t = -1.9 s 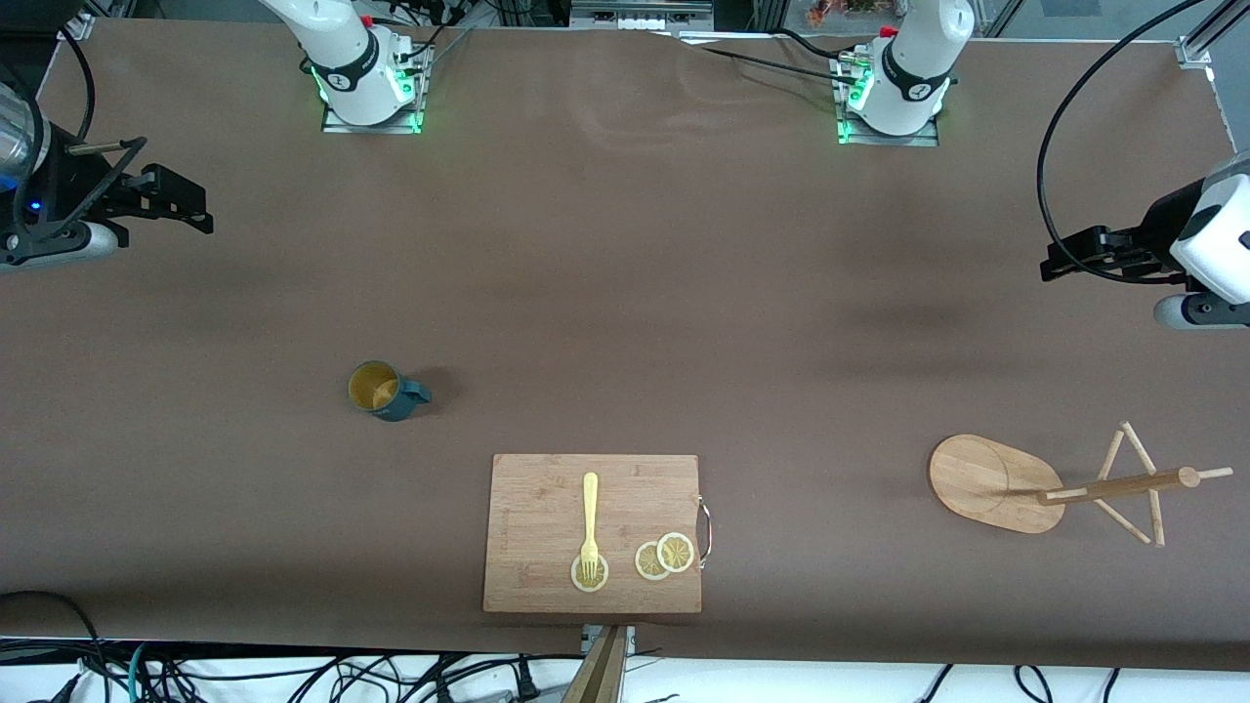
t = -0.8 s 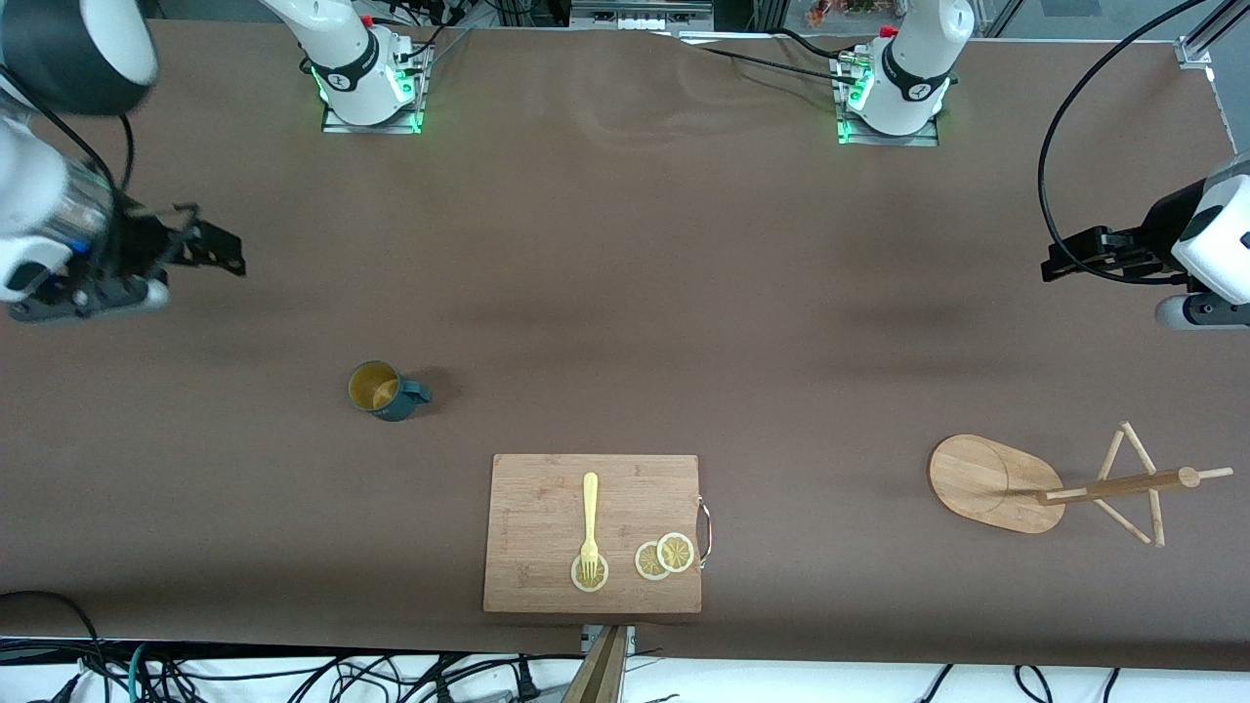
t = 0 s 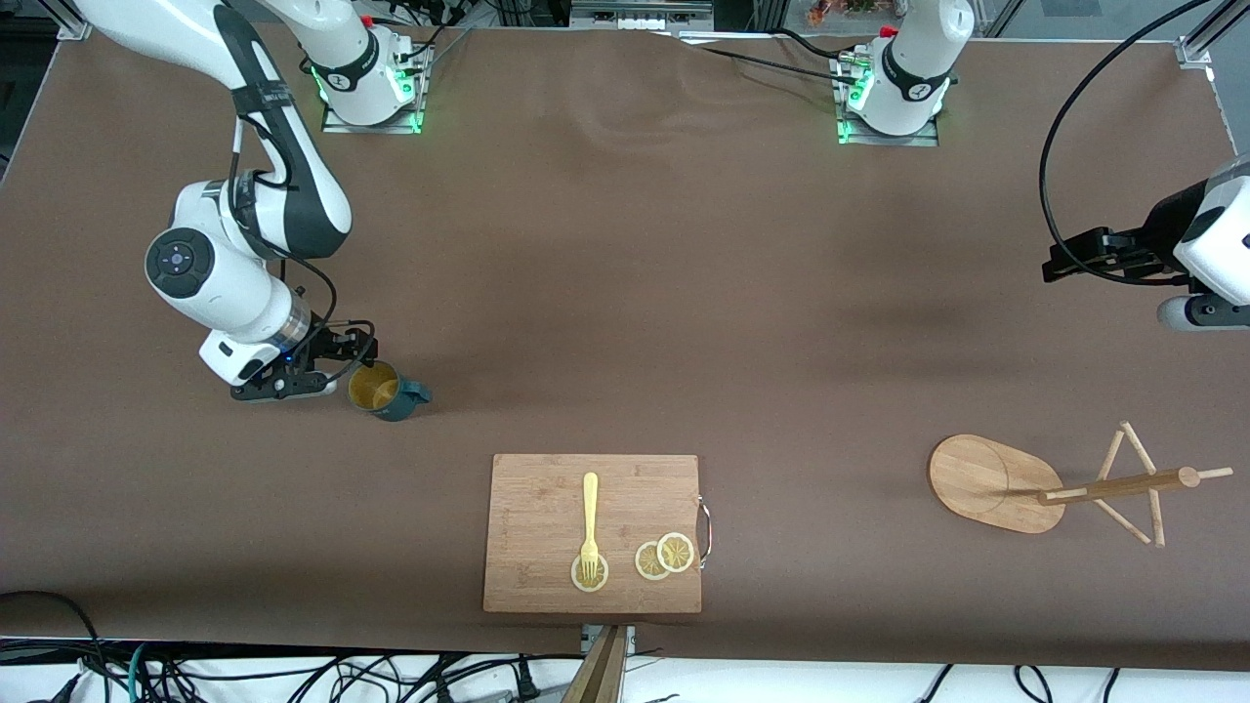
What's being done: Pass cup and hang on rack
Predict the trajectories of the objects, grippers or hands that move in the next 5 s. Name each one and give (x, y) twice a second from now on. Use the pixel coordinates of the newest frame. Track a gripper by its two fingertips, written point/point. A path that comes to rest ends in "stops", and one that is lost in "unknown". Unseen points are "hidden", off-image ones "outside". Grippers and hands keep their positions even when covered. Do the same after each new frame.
teal cup with yellow interior: (385, 391) (385, 391) (386, 390) (407, 384) (494, 356) (644, 306) (706, 285) (717, 285) stops
robot's left gripper: (1047, 273)/(1122, 272) (1047, 273)/(1122, 272) (1049, 273)/(1123, 272) (1052, 273)/(1125, 272) (1052, 274)/(1125, 272) (1050, 275)/(1123, 274) (1044, 280)/(1116, 278) (1028, 274)/(1099, 278) (1010, 257)/(1057, 297) (950, 267)/(963, 326) (879, 271)/(882, 327)
robot's right gripper: (312, 367)/(366, 361) (319, 384)/(371, 379) (344, 388)/(365, 387) (366, 388)/(369, 388) (456, 361)/(458, 361) (615, 306)/(617, 306) (688, 280)/(690, 280) (691, 285)/(693, 285) (680, 286)/(702, 285) (614, 288)/(672, 295) (452, 323)/(519, 335)

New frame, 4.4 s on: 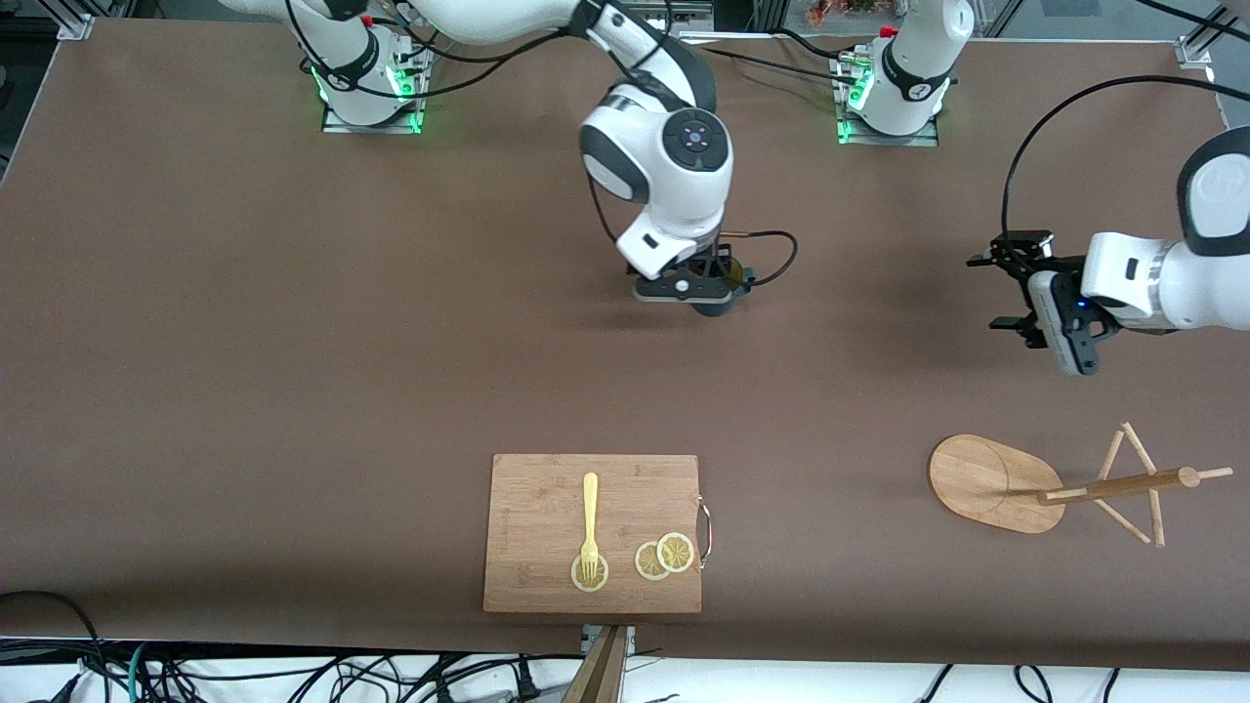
teal cup with yellow interior: (717, 285) (717, 285) (717, 285) (717, 285) (717, 285) (717, 285) (717, 285) (724, 291) (738, 303) (752, 314) (868, 302)
robot's left gripper: (970, 264)/(989, 321) (896, 272)/(900, 330) (839, 273)/(841, 326) (786, 281)/(789, 329) (755, 279)/(758, 326) (746, 276)/(748, 323) (742, 273)/(744, 319) (733, 281)/(734, 308) (733, 292)/(734, 303) (764, 303)/(765, 314) (877, 275)/(876, 285)
robot's right gripper: (645, 282)/(699, 284) (491, 323)/(555, 337) (301, 289)/(375, 297) (192, 219)/(265, 222) (172, 224)/(247, 226) (169, 231)/(245, 233) (170, 239)/(245, 239) stops

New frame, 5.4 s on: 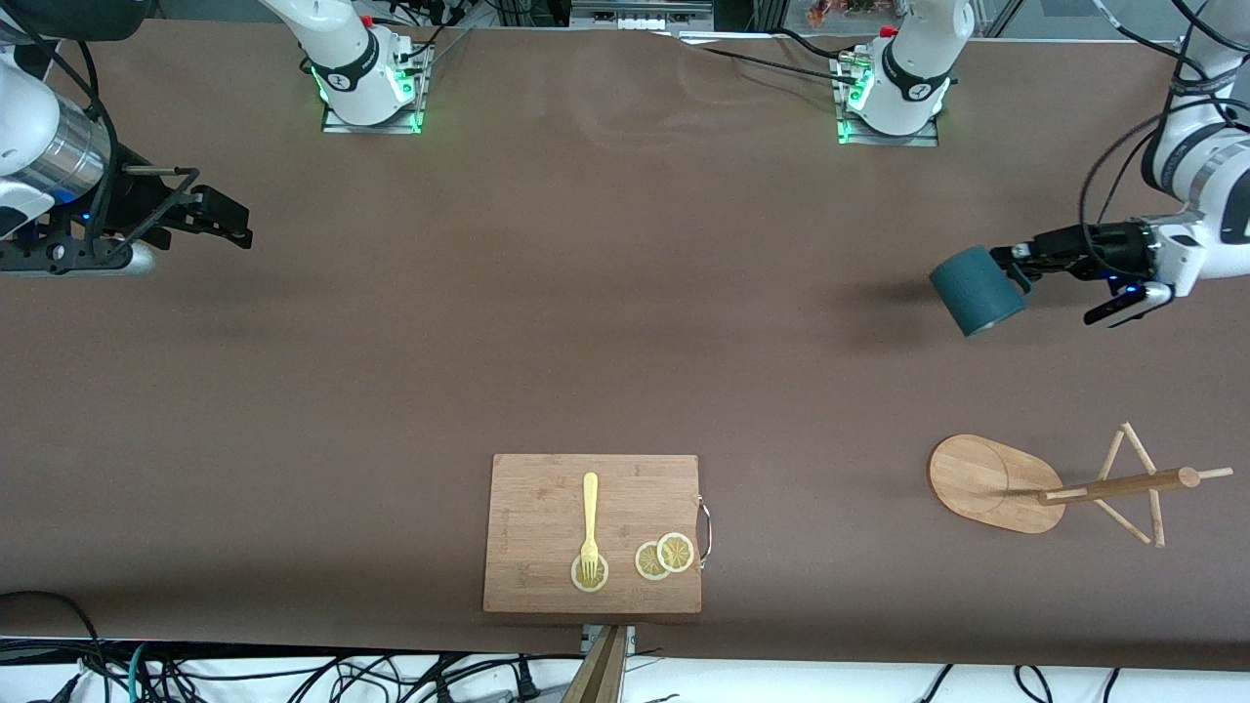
teal cup with yellow interior: (976, 291) (1030, 319) (1074, 357) (1092, 397) (1097, 419) (1102, 428) (1109, 436) stops
robot's left gripper: (992, 257)/(984, 262) (1047, 278)/(1037, 280) (1093, 317)/(1080, 318) (1106, 360)/(1091, 361) (1113, 379)/(1098, 379) (1112, 389)/(1097, 389) (1117, 392)/(1089, 392) (1140, 389)/(1075, 389) (1118, 362)/(1061, 362) (1133, 307)/(1083, 313) (1186, 250)/(1157, 268)

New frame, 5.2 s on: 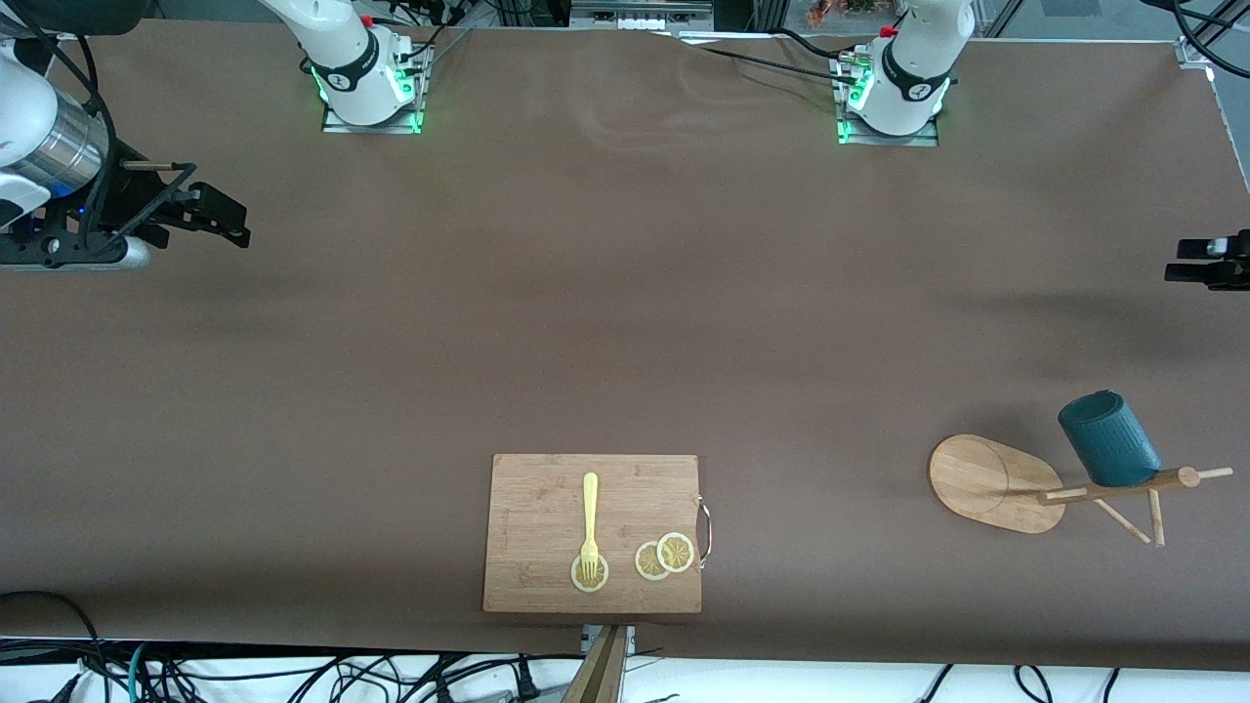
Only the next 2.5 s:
robot's left gripper: (1178, 249)/(1165, 270) (1121, 276)/(1156, 304) (1077, 293)/(1141, 312) (1074, 297)/(1155, 312) (1076, 271)/(1159, 278) (1059, 257)/(1141, 263)

